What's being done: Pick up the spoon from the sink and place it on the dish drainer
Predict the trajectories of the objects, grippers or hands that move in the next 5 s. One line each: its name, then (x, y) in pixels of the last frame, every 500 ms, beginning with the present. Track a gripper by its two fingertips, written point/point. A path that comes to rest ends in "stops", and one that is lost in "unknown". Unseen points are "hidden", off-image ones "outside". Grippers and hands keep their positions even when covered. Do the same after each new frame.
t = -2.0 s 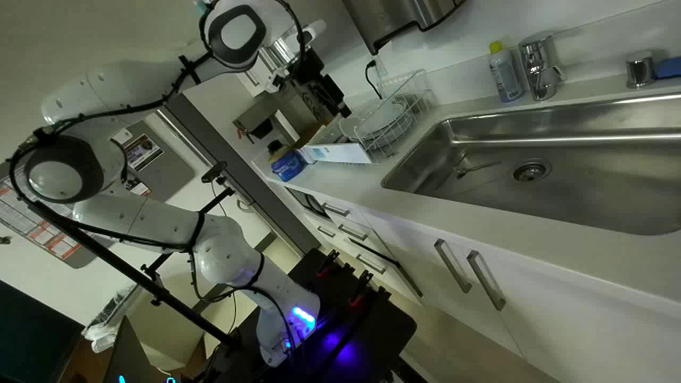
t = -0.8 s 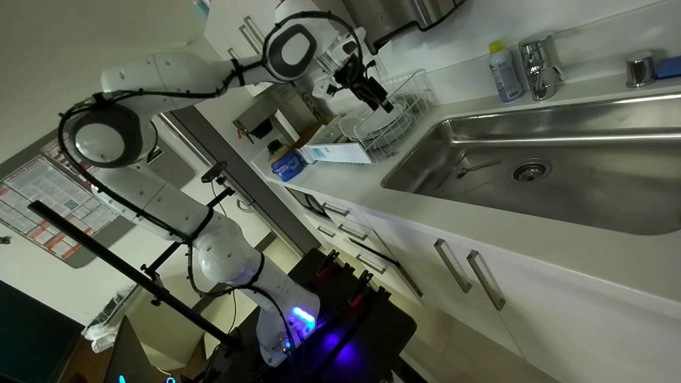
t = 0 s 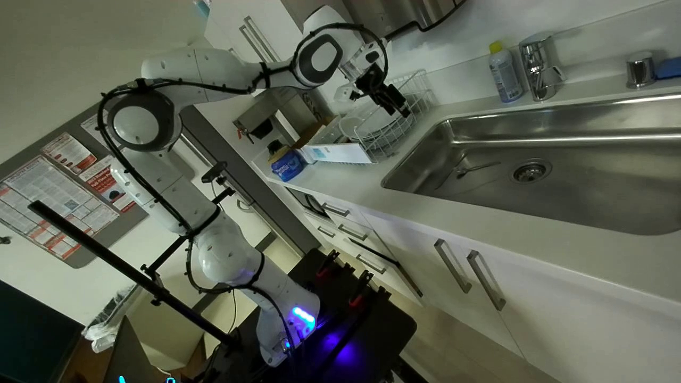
metal spoon: (478, 168) (478, 168) (478, 168) (478, 168) (478, 168) (478, 168) (478, 168) (479, 169) (480, 170) (466, 155) (448, 135)
gripper: (408, 115)/(394, 113) (428, 124)/(413, 119) (452, 142)/(440, 133) (468, 156)/(459, 145) (477, 163)/(470, 151) (479, 169)/(473, 157) (478, 173)/(472, 162) (477, 172)/(475, 168) (477, 169)/(476, 168) (468, 155)/(468, 154) (452, 139)/(451, 138)

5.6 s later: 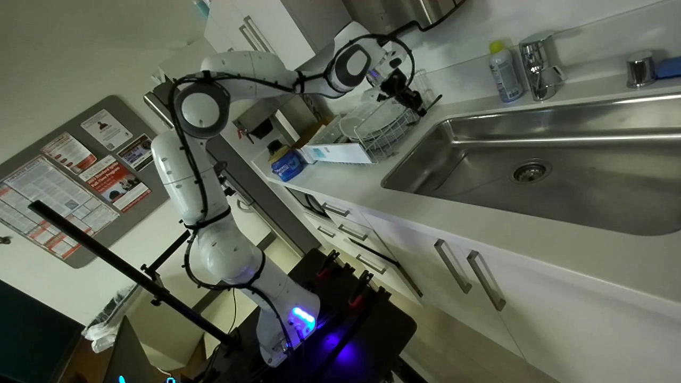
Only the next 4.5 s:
metal spoon: (426, 111) (387, 106) (368, 107) (365, 109) (350, 116) (339, 124) (342, 129) (351, 137) stops
gripper: (425, 114)/(423, 114) (388, 104)/(387, 105) (370, 105)/(369, 105) (367, 105)/(366, 106) (347, 107)/(346, 108) (338, 123)/(337, 124) (340, 125)/(338, 126) (352, 136)/(351, 137) (351, 130)/(346, 138) (333, 111)/(322, 127)

